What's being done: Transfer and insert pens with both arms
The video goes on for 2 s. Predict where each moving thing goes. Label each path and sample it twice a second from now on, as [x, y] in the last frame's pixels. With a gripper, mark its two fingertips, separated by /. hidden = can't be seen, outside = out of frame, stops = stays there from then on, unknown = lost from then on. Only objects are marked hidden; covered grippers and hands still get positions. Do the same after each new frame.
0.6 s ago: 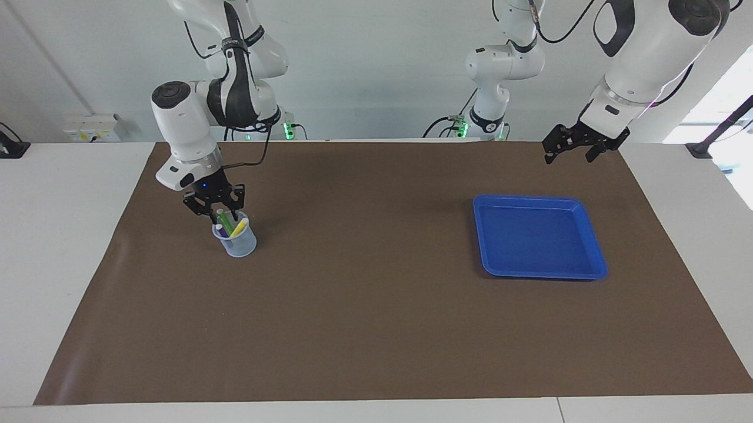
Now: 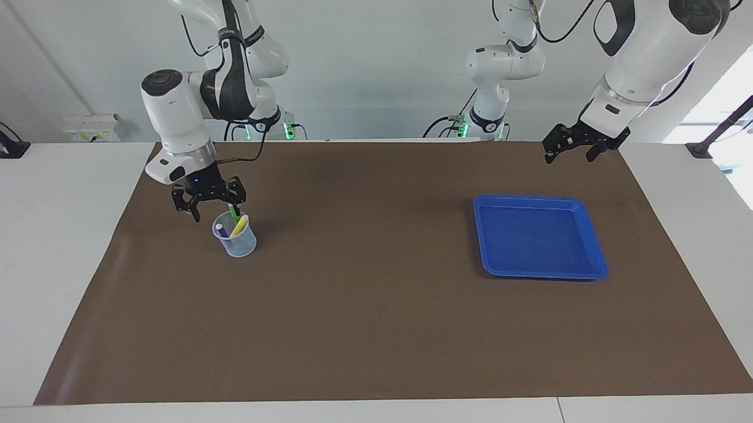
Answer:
robot's right gripper: [200, 220]/[237, 215] [184, 196]/[224, 193] [164, 169]/[208, 169] [170, 164]/[214, 164] [171, 161]/[214, 162]

